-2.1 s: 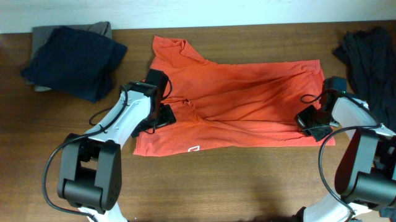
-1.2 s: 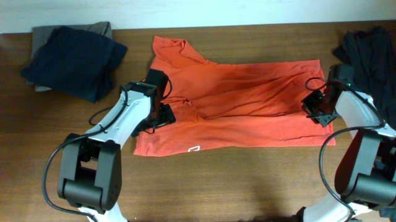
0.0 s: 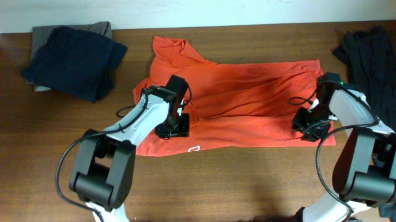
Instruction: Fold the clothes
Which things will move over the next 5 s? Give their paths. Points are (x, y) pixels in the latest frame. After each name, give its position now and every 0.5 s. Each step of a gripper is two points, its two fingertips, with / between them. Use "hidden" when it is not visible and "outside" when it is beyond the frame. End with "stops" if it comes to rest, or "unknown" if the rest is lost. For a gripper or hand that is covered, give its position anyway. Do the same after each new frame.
orange-red T-shirt: (228, 101) (228, 101) (228, 101) (219, 105) (212, 109) (211, 110) stops
robot's left gripper: (171, 136)/(185, 135) (173, 136)/(173, 136) (172, 137)/(172, 137) (159, 137)/(159, 137) (151, 147)/(151, 147) (161, 155)/(161, 155) (148, 114)/(179, 110) (142, 47)/(173, 44) (165, 48)/(189, 45) (168, 53)/(190, 50) (170, 56)/(189, 54)
robot's right gripper: (293, 133)/(302, 139) (306, 136)/(307, 137) (312, 143)/(313, 143) (318, 146)/(318, 147) (324, 155)/(324, 155) (334, 162)/(334, 162) (333, 99)/(348, 117) (306, 56)/(332, 69) (292, 70)/(318, 81) (287, 82)/(311, 92) (287, 81)/(311, 91)

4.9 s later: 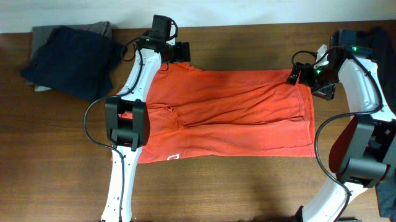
robot's left gripper: (169, 57)/(190, 54) (177, 56)/(180, 56) (177, 57)/(177, 57) (177, 57)/(177, 57) (177, 57)/(177, 57) (177, 57)/(177, 57) (177, 56)/(177, 56) (170, 57)/(170, 57) (156, 69)/(156, 69) (152, 72)/(152, 72) (146, 74)/(146, 74)
robot's right gripper: (287, 82)/(311, 93) (292, 76)/(312, 84) (293, 78)/(307, 83) (294, 78)/(307, 83) (295, 74)/(306, 79) (293, 77)/(303, 80) (298, 72)/(303, 74) (303, 71)/(303, 71) (308, 75)/(308, 76) (307, 82)/(307, 82) (316, 89)/(316, 89)

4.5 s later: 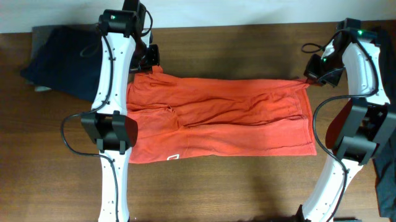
orange-red T-shirt: (211, 116) (211, 118) (212, 120) (212, 124) stops
robot's left gripper: (152, 72)/(152, 72) (146, 74)/(146, 74) (148, 93)/(148, 93) (152, 109)/(152, 109) (148, 117)/(148, 117) (140, 128)/(151, 128) (143, 98)/(165, 96) (150, 91)/(159, 90) (151, 99)/(160, 97) (157, 97)/(157, 97) (154, 96)/(154, 96)
robot's right gripper: (307, 82)/(307, 82) (316, 89)/(316, 89) (318, 95)/(319, 95) (321, 103)/(321, 103) (323, 106)/(323, 107) (321, 105)/(331, 112) (306, 98)/(330, 114) (291, 96)/(316, 108) stops

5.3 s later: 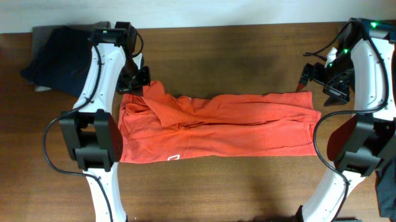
robot's left gripper: (142, 95)/(142, 95) (136, 109)/(136, 109) (130, 112)/(130, 112) (122, 134)/(122, 134) (111, 134)/(129, 132) (148, 121)/(148, 121) (153, 132)/(153, 132) (137, 126)/(137, 126) (128, 123)/(128, 123) (121, 120)/(121, 120) (147, 112)/(147, 112)
robot's right gripper: (296, 91)/(323, 104) (277, 92)/(305, 102) (266, 94)/(294, 101) (266, 94)/(294, 101) (260, 95)/(289, 101) (257, 103)/(257, 103) (261, 118)/(261, 118) (272, 122)/(272, 122) (279, 121)/(279, 121) stops

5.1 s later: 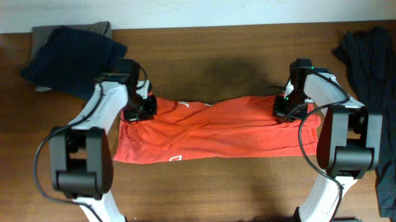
orange-red T-shirt: (214, 128) (213, 127) (212, 127) (212, 126) (214, 126) (214, 126) (212, 126) (199, 125) (191, 127) (183, 128) (179, 129)
robot's left gripper: (152, 118)/(152, 118) (150, 122)/(150, 122) (127, 123)/(127, 123) (119, 125)/(119, 125) (103, 110)/(103, 110) (148, 109)/(148, 109) (156, 123)/(156, 123) (139, 121)/(139, 121) (135, 122)/(135, 122) (119, 128)/(119, 128) (108, 128)/(114, 125)
robot's right gripper: (279, 121)/(279, 121) (279, 121)/(280, 121) (281, 117)/(281, 118) (282, 116)/(283, 116) (283, 116)/(284, 116) (298, 105)/(298, 105) (293, 115)/(295, 115) (290, 115)/(290, 116) (283, 119)/(283, 119) (285, 119)/(286, 119) (285, 102)/(298, 106)

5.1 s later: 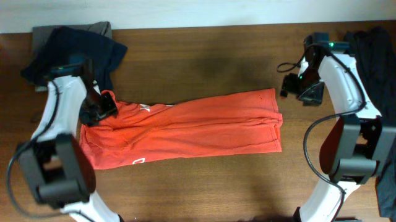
orange-red T-shirt: (179, 129) (179, 129) (179, 129) (178, 129) (181, 131) (209, 131) (202, 131) stops
robot's left gripper: (98, 125)/(116, 116) (88, 129)/(117, 114) (88, 130)/(117, 115) (88, 130)/(117, 115) (88, 133)/(117, 118) stops
robot's right gripper: (282, 97)/(305, 103) (288, 110)/(309, 122) (275, 114)/(292, 124) (255, 118)/(269, 123) (271, 127)/(272, 127) (300, 117)/(301, 117) (262, 122)/(272, 122) (247, 128)/(260, 127) (282, 106)/(311, 114) (277, 116)/(290, 123) (275, 118)/(281, 122)

